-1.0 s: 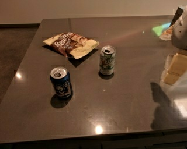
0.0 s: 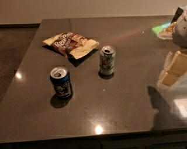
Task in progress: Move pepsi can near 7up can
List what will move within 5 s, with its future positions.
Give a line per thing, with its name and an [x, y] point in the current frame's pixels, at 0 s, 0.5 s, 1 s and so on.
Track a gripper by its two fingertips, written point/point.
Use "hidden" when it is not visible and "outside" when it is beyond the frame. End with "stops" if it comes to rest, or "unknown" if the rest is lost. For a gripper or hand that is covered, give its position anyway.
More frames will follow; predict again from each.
robot gripper: [161, 86]/[159, 36] [143, 89]/[151, 36] [125, 92]/[144, 35] [113, 95]/[138, 35] stops

